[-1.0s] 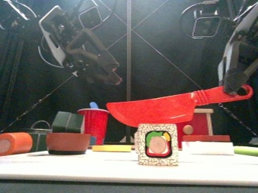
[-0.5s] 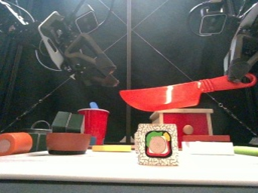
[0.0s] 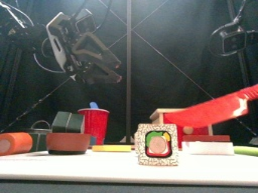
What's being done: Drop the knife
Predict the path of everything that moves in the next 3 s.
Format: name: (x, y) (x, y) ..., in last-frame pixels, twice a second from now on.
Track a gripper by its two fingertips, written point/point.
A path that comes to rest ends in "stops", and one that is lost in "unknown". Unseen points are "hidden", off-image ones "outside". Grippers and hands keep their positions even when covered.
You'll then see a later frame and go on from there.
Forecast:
red plastic knife: (228, 107) (251, 136) (252, 144) (250, 158) stops
left gripper: (120, 64)/(121, 78) (118, 70)/(118, 83) (115, 73)/(116, 86) (112, 73)/(112, 87) (107, 75)/(107, 88) (106, 75)/(107, 89) (104, 77)/(105, 90)

